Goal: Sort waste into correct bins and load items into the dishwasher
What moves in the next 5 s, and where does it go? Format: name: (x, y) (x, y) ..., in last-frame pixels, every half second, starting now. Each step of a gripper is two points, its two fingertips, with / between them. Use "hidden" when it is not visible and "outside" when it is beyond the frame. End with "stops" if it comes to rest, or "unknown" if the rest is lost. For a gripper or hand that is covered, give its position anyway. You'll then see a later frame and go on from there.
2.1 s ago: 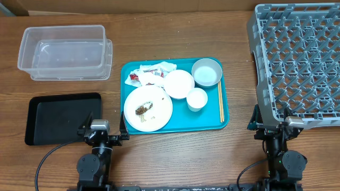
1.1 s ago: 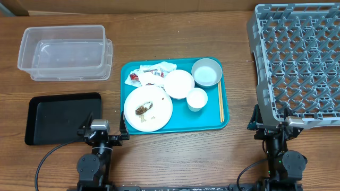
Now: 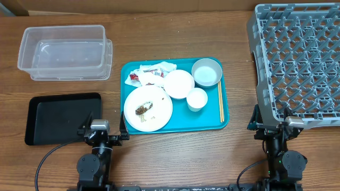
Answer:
robot's right gripper: (257, 105)/(285, 108) (257, 105)/(285, 108) (257, 105)/(285, 108) (236, 116)/(246, 109) (248, 111)/(254, 107) (225, 79)/(247, 79) (173, 97)/(199, 90) (179, 105)/(194, 100) (186, 104)/(195, 102) (191, 106)/(191, 106) (201, 72)/(201, 72)

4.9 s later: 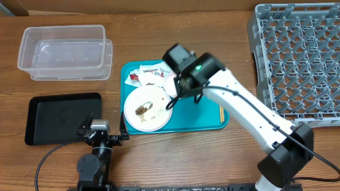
robot's right gripper: (193, 86)/(193, 86) (292, 33)/(292, 33) outside outside outside outside outside outside outside outside outside

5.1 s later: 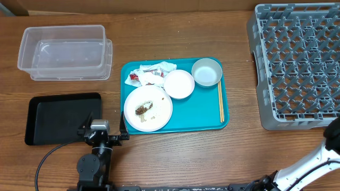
grey bowl: (207, 73) (207, 73) (207, 73) (209, 72) (211, 71) (210, 52) (279, 21) (338, 15) hidden (336, 21) (339, 29)
wooden chopstick: (220, 102) (220, 102) (220, 102) (220, 100) (219, 98) (211, 93) stops
robot's right gripper: outside (304, 30)/(311, 43) (209, 45)/(223, 51) (193, 61)/(203, 65) (198, 67)/(199, 68) (199, 41)/(199, 41) (273, 1)/(273, 1) outside outside (335, 14)/(335, 14) outside

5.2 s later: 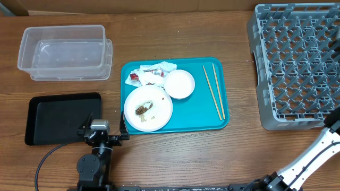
grey bowl: (339, 32) (339, 32) (339, 32) (339, 48) (339, 59) (339, 61) (339, 62) (339, 61) (335, 61) stops
robot's right gripper: outside outside outside outside outside outside outside outside outside outside (308, 17)/(309, 18)

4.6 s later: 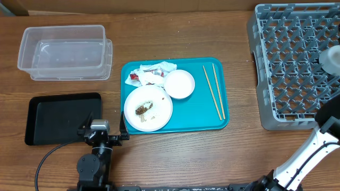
pinkish-white bowl: (179, 84) (179, 84) (179, 84) (179, 84) (180, 85) (181, 85) (183, 84) (185, 83) (186, 83) (187, 84) hidden
robot's right gripper: outside (283, 22)/(284, 23) (187, 57)/(201, 56) (164, 83)/(170, 82) (165, 88)/(172, 88) (166, 88)/(172, 87) (169, 87)/(174, 86) (174, 87)/(180, 86) (172, 87)/(177, 85) (175, 89)/(177, 88) (178, 70)/(178, 70)

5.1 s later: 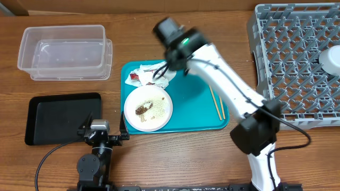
pinkish-white bowl: hidden (303, 18) (315, 16) (328, 14) (339, 12) hidden hidden (339, 36) (339, 36) (339, 36) hidden
robot's right gripper: (187, 58)/(187, 58) outside outside outside outside outside outside outside outside outside (315, 26)/(320, 38)

